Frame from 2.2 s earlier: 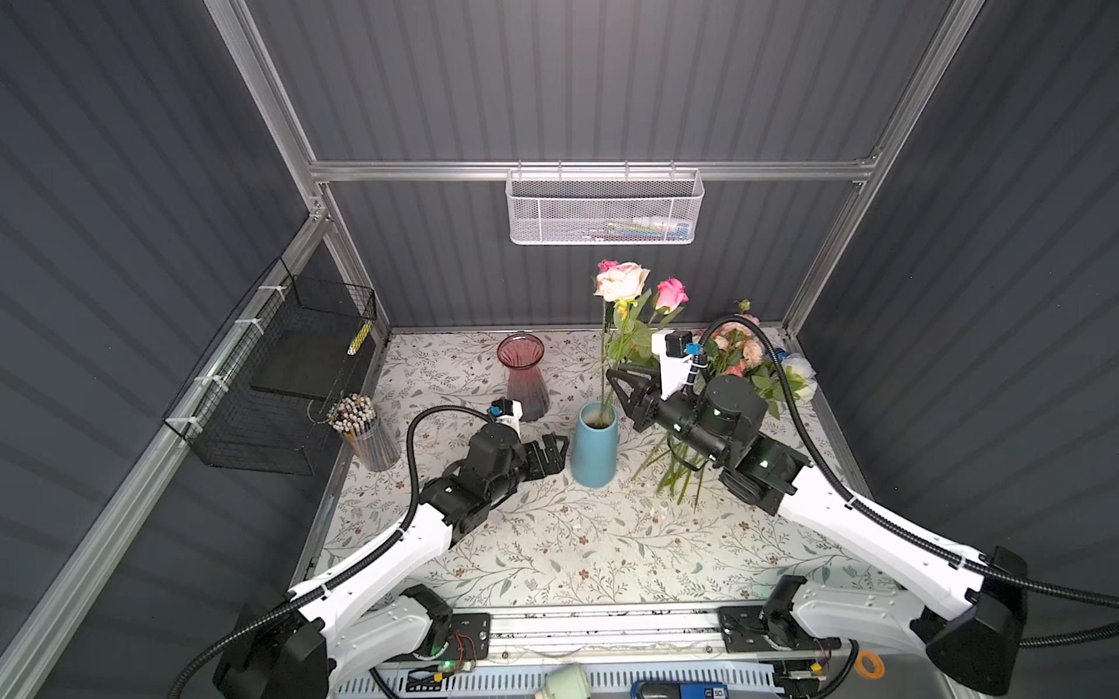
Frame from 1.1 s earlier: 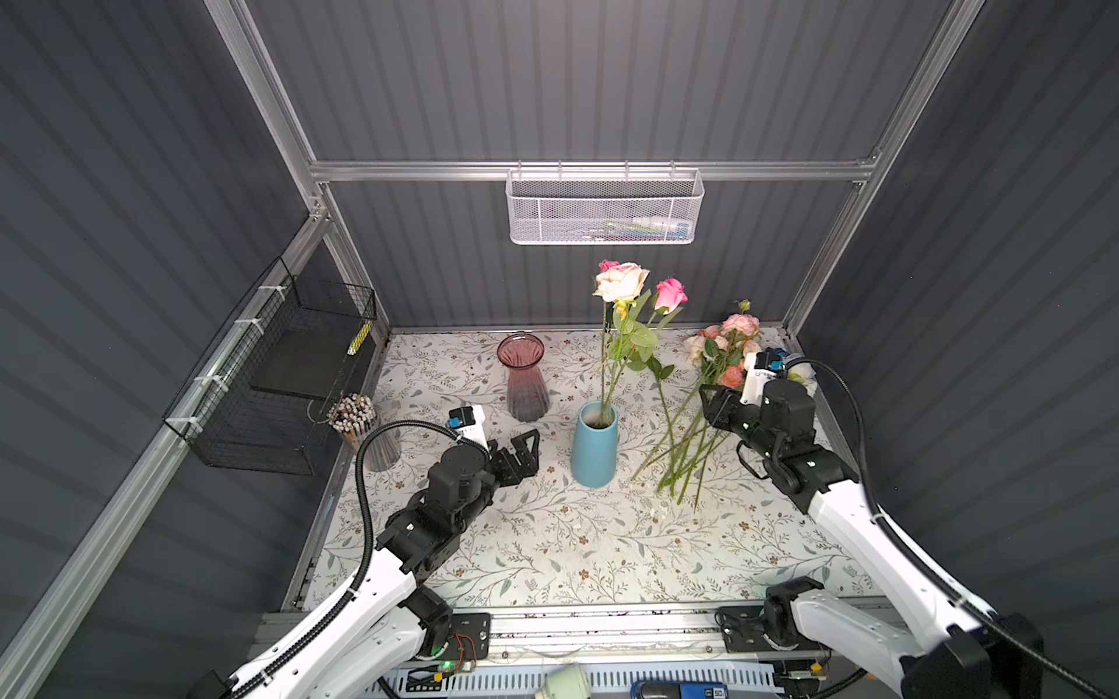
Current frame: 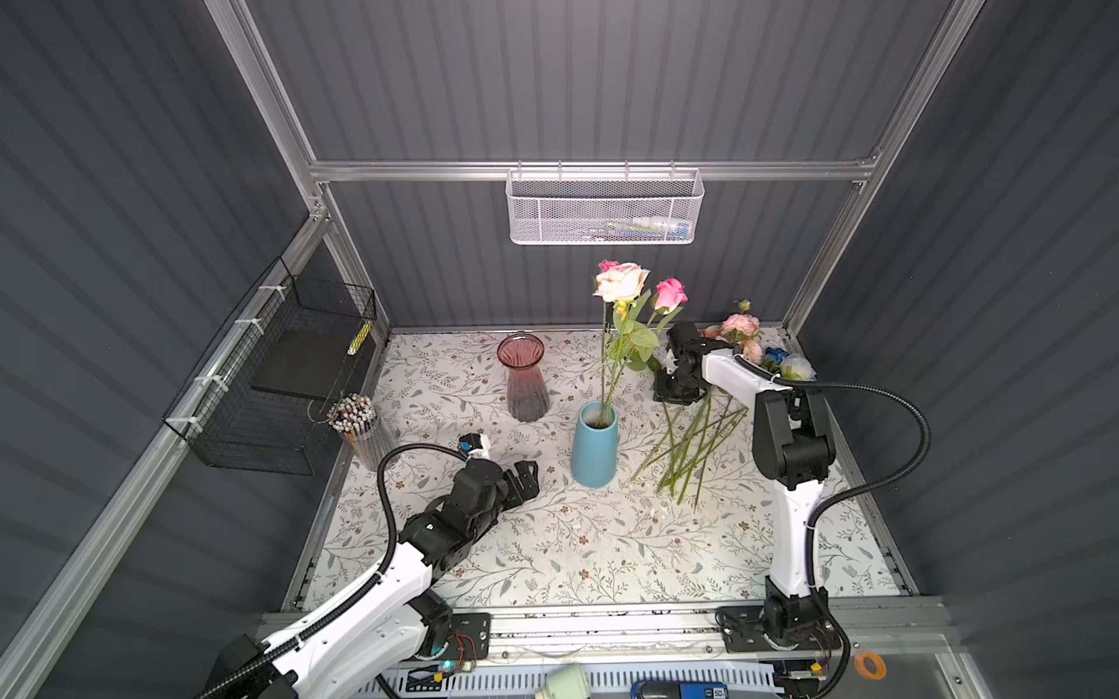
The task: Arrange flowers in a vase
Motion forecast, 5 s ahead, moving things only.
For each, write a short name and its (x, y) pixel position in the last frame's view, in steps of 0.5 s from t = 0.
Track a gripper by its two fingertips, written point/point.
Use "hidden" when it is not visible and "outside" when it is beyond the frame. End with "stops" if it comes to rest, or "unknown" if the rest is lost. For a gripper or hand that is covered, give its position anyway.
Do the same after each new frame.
coral rose: (664, 388) (664, 388) (664, 367) (704, 352) (741, 318) (691, 273) (625, 239) (598, 272) (581, 325) (591, 332) (590, 332)
left gripper: (516, 463)/(537, 463) (516, 458)/(539, 456) (516, 449)/(539, 447) (517, 447)/(540, 444) (515, 444)/(538, 441) (511, 445)/(533, 440) (507, 446)/(530, 441) (508, 447)/(530, 442) (514, 445)/(535, 441) (521, 440)/(542, 438) (519, 437)/(540, 433)
right gripper: (656, 398)/(677, 395) (657, 400)/(673, 398) (664, 379)/(671, 376) (697, 385)/(703, 382) (719, 371)/(726, 367) (675, 330)/(681, 327) (623, 296)/(628, 293) (604, 322)/(610, 319) (594, 361)/(602, 357) (607, 367)/(619, 362) (649, 388)/(665, 381)

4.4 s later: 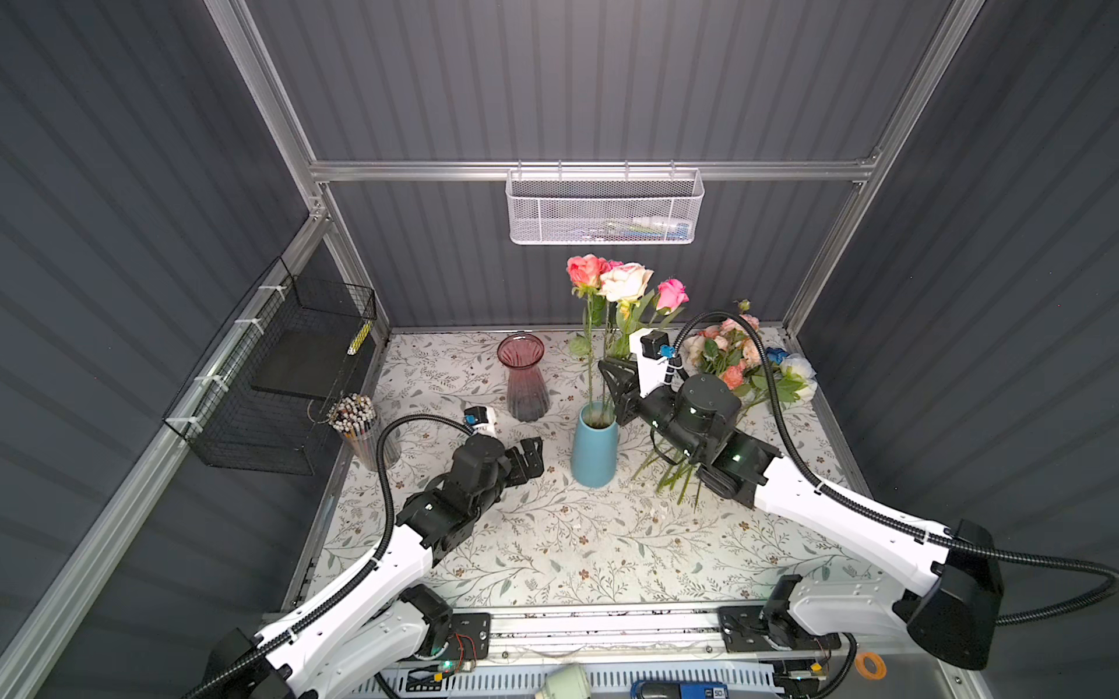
pale pink peony stem with bud: (724, 376) (724, 376) (724, 376) (724, 376) (725, 367) (728, 352) (730, 338) (710, 296) (675, 235) (640, 175) (613, 224)
left gripper: (521, 440)/(542, 439) (519, 438)/(540, 434) (518, 435)/(539, 430) (531, 441)/(551, 441) (537, 441)/(556, 443) (538, 436)/(557, 438) (538, 432)/(557, 433) (528, 432)/(548, 431) (511, 435)/(531, 429) (493, 439)/(514, 428) (497, 441)/(517, 433)
right gripper: (598, 363)/(610, 358) (641, 384)/(656, 377) (684, 404)/(701, 397) (709, 395)/(719, 385) (717, 385)/(724, 376) (715, 376)/(721, 369) (713, 366)/(718, 361) (691, 344)/(697, 341) (657, 315)/(663, 312) (622, 287)/(629, 283) (607, 319)/(613, 316)

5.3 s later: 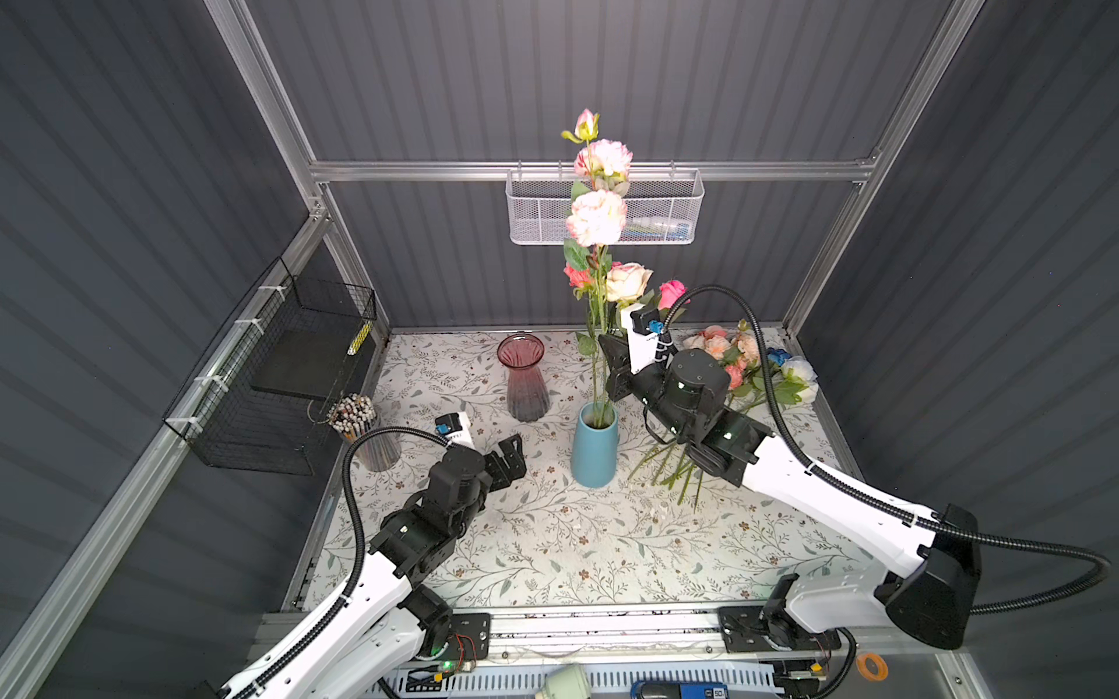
pale pink peony stem with bud: (596, 253) (587, 288) (587, 299) stops
left gripper: (500, 442)/(519, 435) (505, 440)/(526, 433) (512, 439)/(533, 435) (518, 437)/(539, 434) (521, 435)/(542, 432) (523, 433)/(544, 430) (537, 442)/(559, 440) stops
right gripper: (598, 339)/(603, 336) (596, 363)/(601, 360) (593, 370)/(605, 365) (610, 375)/(631, 367) (645, 379)/(664, 369) (729, 386)/(747, 381) (734, 405)/(747, 390) (736, 407)/(748, 393) (734, 411)/(748, 405) (733, 411)/(748, 416) (734, 413)/(743, 418)

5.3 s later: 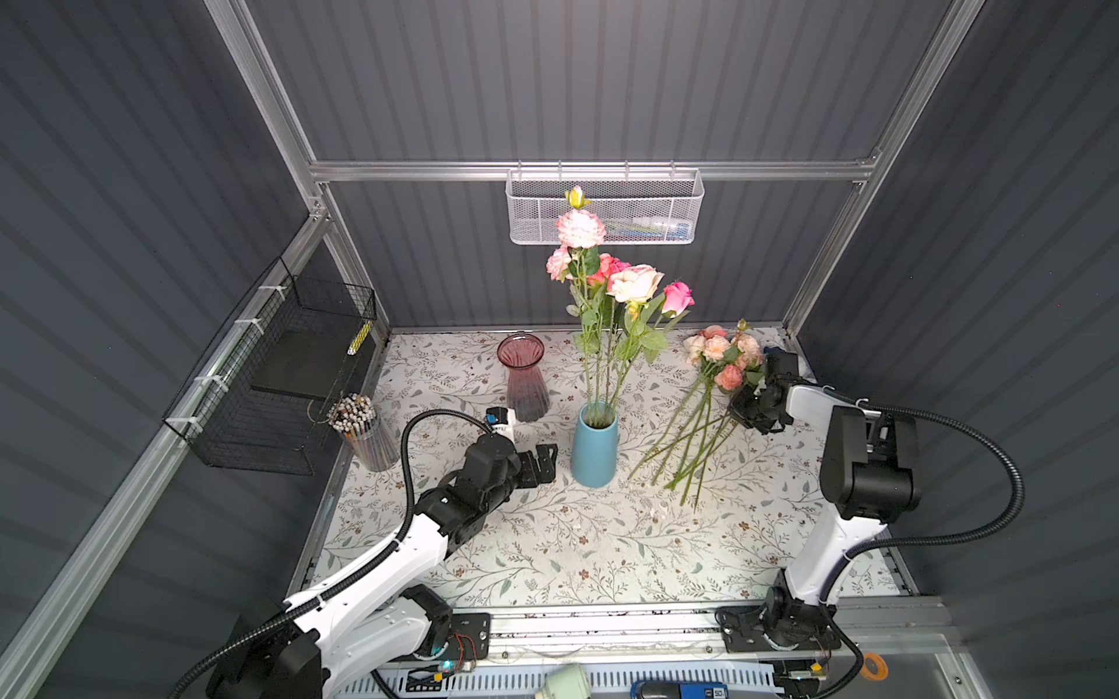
white rose: (755, 411) (759, 393) (761, 358) (760, 318) (738, 280) (656, 239) (638, 241) (615, 296) (599, 334) stops
left gripper: (539, 446)/(558, 446) (539, 444)/(558, 444) (533, 439)/(554, 437) (516, 435)/(536, 429) (507, 435)/(526, 428) (504, 435)/(523, 428) (502, 435)/(521, 427) (505, 439)/(522, 433) (508, 440)/(527, 435) (520, 435)/(539, 433) (534, 435)/(551, 436)
right gripper: (734, 414)/(740, 418) (747, 398)/(752, 402) (734, 380)/(739, 381) (724, 351)/(731, 350) (698, 327)/(705, 323) (626, 304)/(633, 301) (611, 297)/(618, 293) (599, 339)/(604, 335) (598, 355)/(604, 352) (594, 364)/(609, 360) (609, 370)/(628, 367)

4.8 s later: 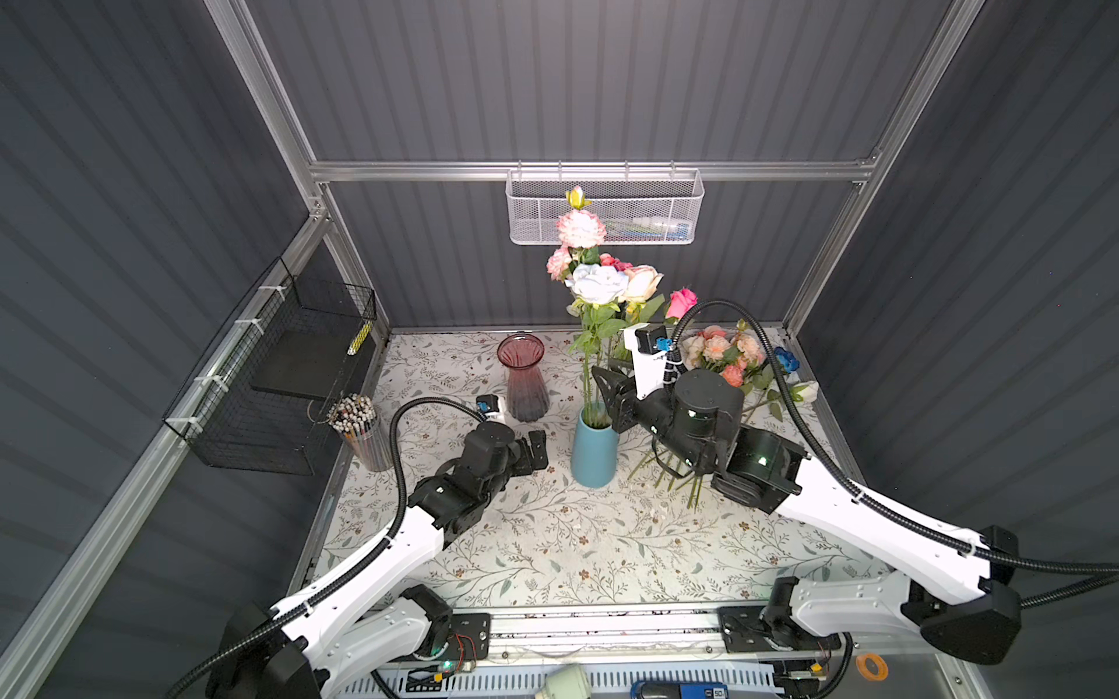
left gripper: (528, 432)/(546, 432) (537, 445)/(557, 447) (545, 457)/(567, 457) (546, 459)/(567, 458) (541, 459)/(562, 456) (537, 458)/(558, 454) stops
right gripper: (591, 369)/(612, 365) (626, 382)/(647, 379) (631, 406)/(648, 396) (622, 417)/(635, 403) (614, 419)/(626, 405) (607, 421)/(617, 407) (605, 420)/(616, 408) (608, 424)/(618, 413) stops

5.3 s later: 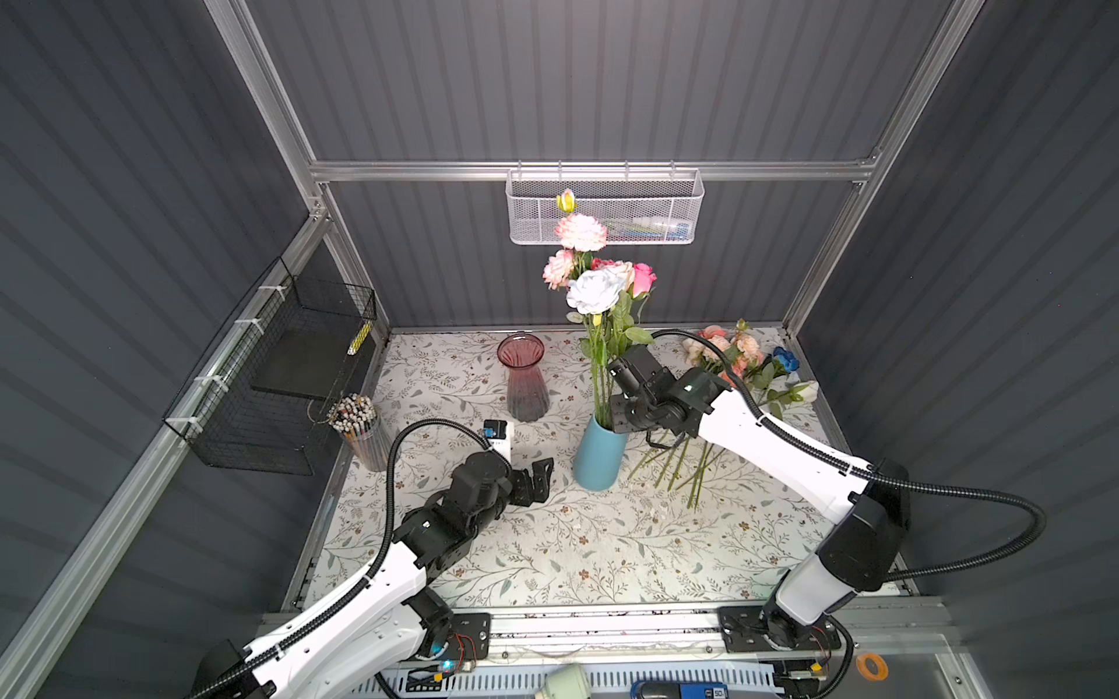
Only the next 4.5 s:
teal vase: (601, 451) (605, 449) (633, 409) (630, 397) (626, 386) stops
coral rose: (601, 334) (608, 332) (635, 294) (628, 286) (621, 279) (616, 275) stops
pale pink peony stem with bud: (586, 302) (593, 299) (619, 260) (612, 253) (605, 246) (600, 243) stops
white rose: (598, 349) (605, 346) (629, 315) (626, 304) (623, 293) (618, 287) stops
cream rose: (614, 337) (621, 334) (645, 299) (638, 289) (630, 280) (625, 275) stops
bright pink rose: (628, 337) (635, 334) (661, 299) (653, 289) (646, 279) stops
small magenta rose: (605, 336) (612, 332) (636, 294) (630, 286) (623, 277) stops
left gripper: (532, 461)/(553, 460) (533, 461)/(554, 460) (535, 456)/(556, 453) (538, 452)/(558, 450) (542, 448)/(560, 447) (544, 446)/(561, 446) (544, 446)/(561, 446) (545, 435)/(562, 434) (539, 386)/(553, 386) (502, 329)/(512, 336)
right gripper: (610, 426)/(619, 418) (617, 426)/(626, 418) (642, 390)/(650, 381) (638, 376)/(647, 368) (635, 363)/(644, 355) (633, 351)/(642, 343) (633, 343)/(643, 331) (639, 341)/(650, 326) (671, 344)/(680, 329) (703, 376)/(712, 362)

